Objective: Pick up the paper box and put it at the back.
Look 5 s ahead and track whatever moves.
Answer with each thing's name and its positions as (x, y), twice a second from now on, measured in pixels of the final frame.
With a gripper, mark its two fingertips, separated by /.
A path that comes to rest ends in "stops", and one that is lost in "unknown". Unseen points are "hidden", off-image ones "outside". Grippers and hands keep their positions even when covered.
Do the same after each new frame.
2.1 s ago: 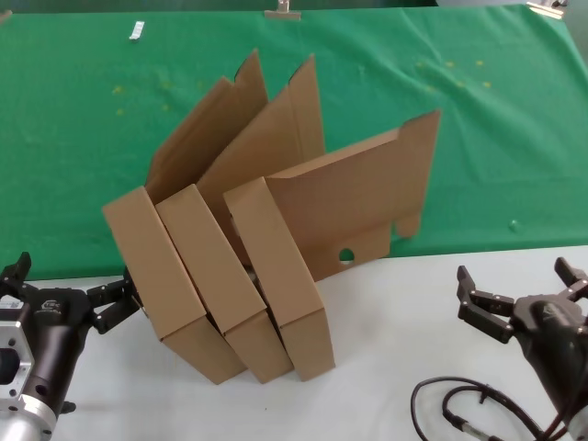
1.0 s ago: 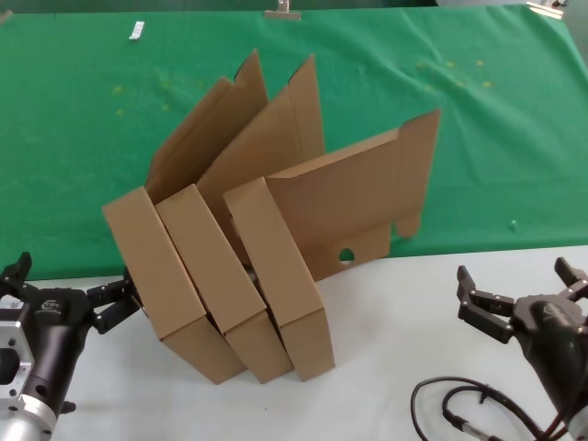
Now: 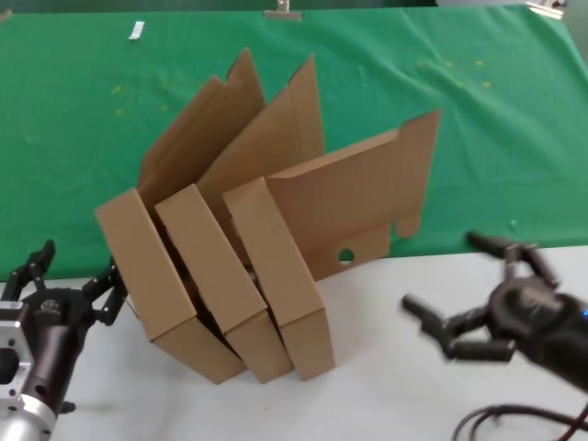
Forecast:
open brown cardboard box: (325, 230) (325, 230) (325, 230) (325, 230) (325, 230) (325, 230) (325, 229) (329, 227) (350, 226) (378, 214) (469, 186)
robot's left gripper: (62, 267)/(130, 269) (82, 263)/(114, 264) (94, 262)/(104, 262) stops
robot's right gripper: (411, 303)/(472, 240) (395, 403)/(405, 310) (391, 367)/(393, 290) (375, 370)/(380, 302) (350, 397)/(354, 328) (330, 396)/(335, 331) (314, 378)/(321, 329) (308, 348)/(313, 326) (304, 343)/(306, 335) (336, 304)/(337, 298) (402, 266)/(402, 260)

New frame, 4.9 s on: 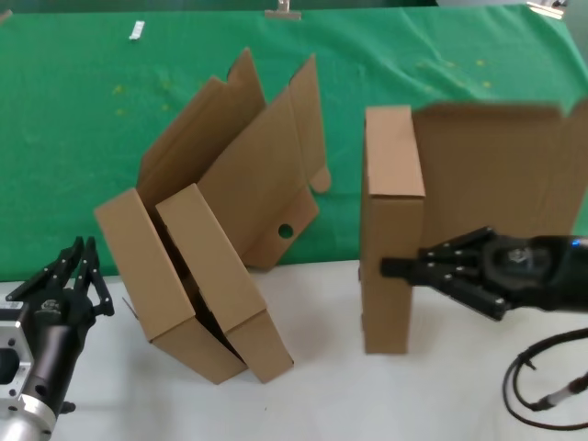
open brown cardboard box: (457, 202) (520, 120) (543, 93) (539, 92) (530, 111) (518, 117) (506, 124) (502, 127) stops
robot's left gripper: (95, 262)/(103, 262) (84, 263)/(113, 264) (68, 266)/(126, 267) (49, 272)/(138, 274) (43, 274)/(142, 277) stops
robot's right gripper: (390, 272)/(390, 266) (465, 205)/(467, 199) (506, 170)/(507, 164) (500, 182)/(501, 176) (491, 213)/(492, 207) (485, 233)/(486, 225) (485, 256)/(488, 230) (484, 216)/(495, 160) (420, 191)/(449, 128) (378, 228)/(411, 162) (376, 229)/(410, 164)

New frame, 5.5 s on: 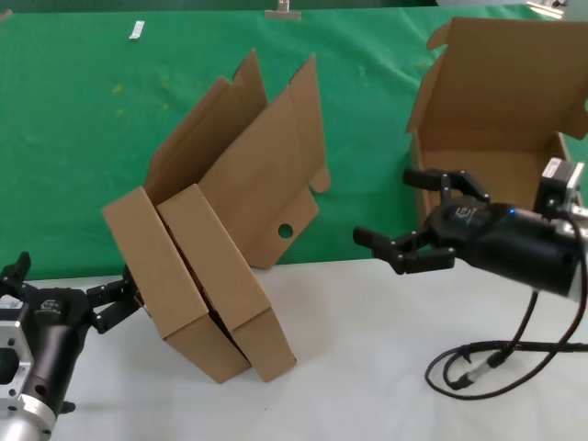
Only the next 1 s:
robot's right gripper: (358, 240)/(404, 181) (352, 250)/(410, 199) (365, 257)/(435, 216)

